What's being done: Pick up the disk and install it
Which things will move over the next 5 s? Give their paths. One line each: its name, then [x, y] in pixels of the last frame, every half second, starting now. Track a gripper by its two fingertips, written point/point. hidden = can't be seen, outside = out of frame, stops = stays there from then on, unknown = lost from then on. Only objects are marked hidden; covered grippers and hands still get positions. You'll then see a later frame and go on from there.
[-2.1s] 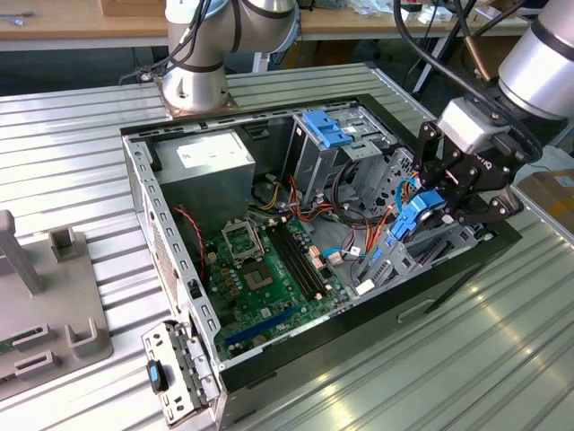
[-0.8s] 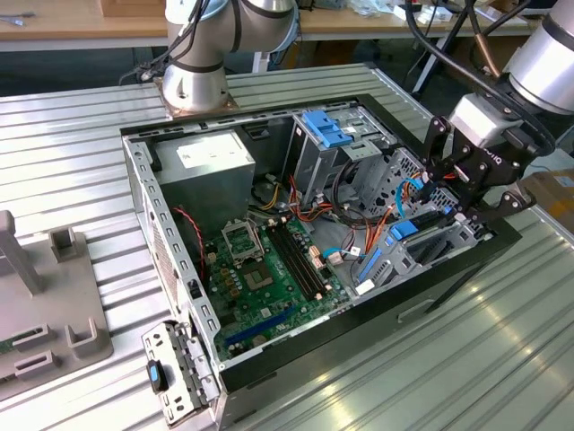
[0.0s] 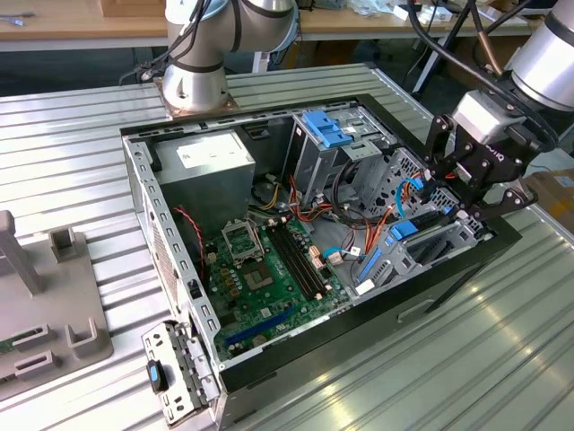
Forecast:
gripper: [429, 195]/[449, 219] [428, 195]/[449, 219] [428, 195]/[449, 219] [429, 194]/[450, 218] [430, 192]/[451, 216] [430, 192]/[451, 215] [430, 192]/[451, 215] [431, 191]/[452, 215] [433, 189]/[454, 212] stops

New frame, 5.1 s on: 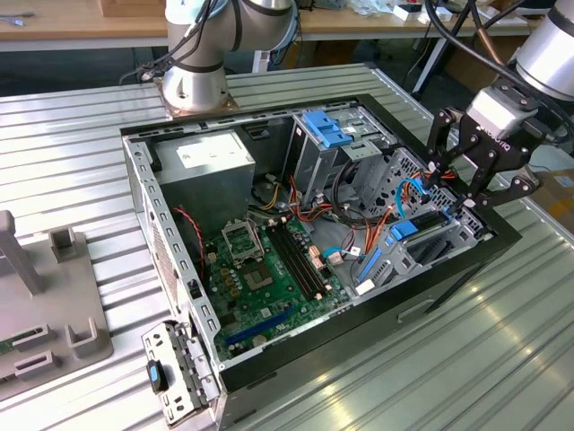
gripper: [433, 186]/[455, 208] [434, 186]/[456, 207] [434, 185]/[456, 207] [434, 183]/[457, 204] [432, 175]/[455, 196] [433, 174]/[455, 194] [436, 170]/[458, 190] [447, 167]/[469, 186] stops

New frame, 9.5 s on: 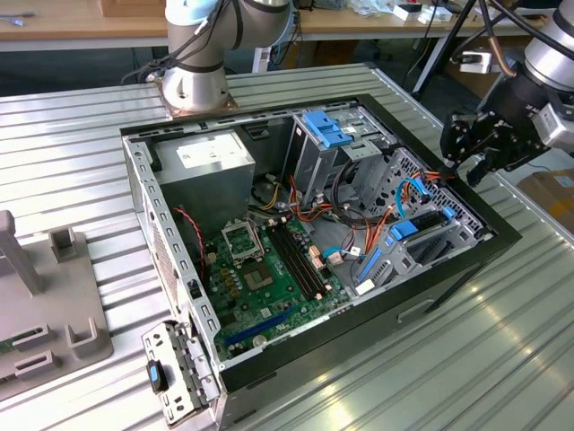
gripper: [447, 173]/[473, 178] [446, 174]/[472, 179] [446, 174]/[472, 179] [451, 176]/[466, 179] [453, 176]/[464, 178] [453, 176]/[464, 178] [453, 175]/[464, 177] [456, 175]/[461, 176] [456, 176]/[461, 176] [459, 172]/[464, 173] [460, 171]/[464, 172]

